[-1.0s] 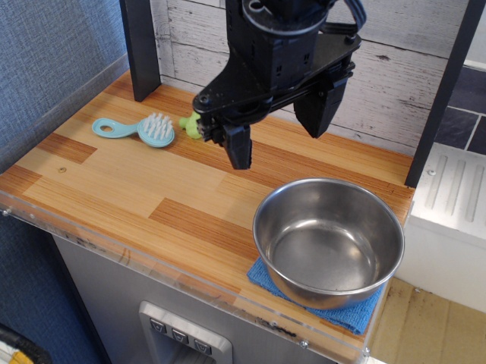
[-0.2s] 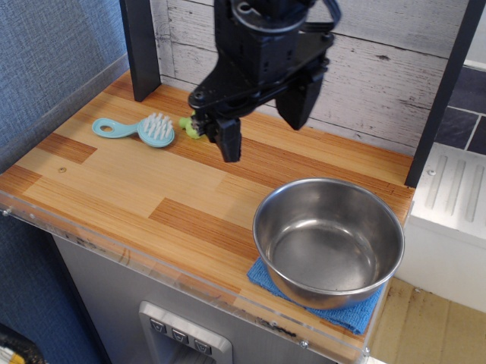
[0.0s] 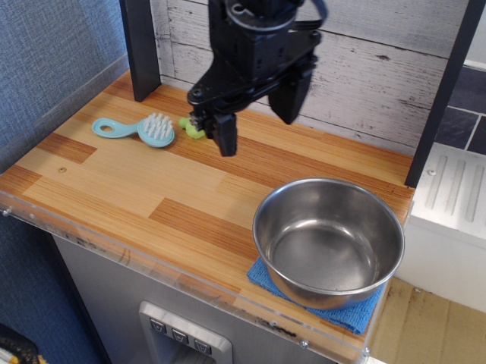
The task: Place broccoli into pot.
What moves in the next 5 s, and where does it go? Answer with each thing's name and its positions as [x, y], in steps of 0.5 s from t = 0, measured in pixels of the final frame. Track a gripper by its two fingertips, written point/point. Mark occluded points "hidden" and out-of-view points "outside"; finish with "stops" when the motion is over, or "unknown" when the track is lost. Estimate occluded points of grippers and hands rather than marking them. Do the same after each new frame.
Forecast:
green toy broccoli: [197, 124] [197, 124] [197, 124] [197, 124] [197, 124] [199, 122] [200, 121] [204, 102] [235, 71] [292, 101] [349, 154]
black robot gripper: [229, 155]/[289, 123] [219, 139]/[267, 106] [209, 130]/[246, 100] [201, 141]/[233, 111] [203, 136]/[233, 108] [195, 140]/[222, 118] [194, 141]/[219, 121] [194, 121]/[225, 102] [222, 94]/[258, 74] [272, 127]/[318, 106] [322, 180]/[377, 160]

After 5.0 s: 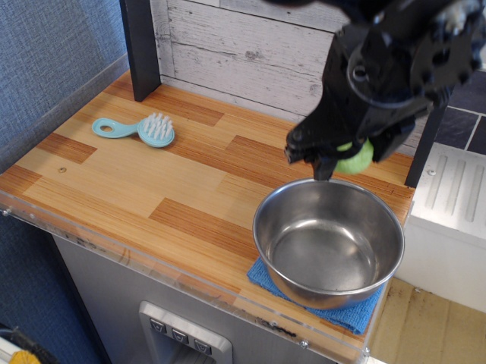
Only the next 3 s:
green toy broccoli: [349, 154] [343, 197] [336, 239] [334, 252] [327, 259] stops
black robot gripper: [322, 180]/[377, 160] [317, 222]/[370, 204] [313, 261]/[361, 246] [310, 272]/[359, 259] [295, 271]/[357, 255] [312, 211]/[380, 193] [323, 171]/[396, 150]

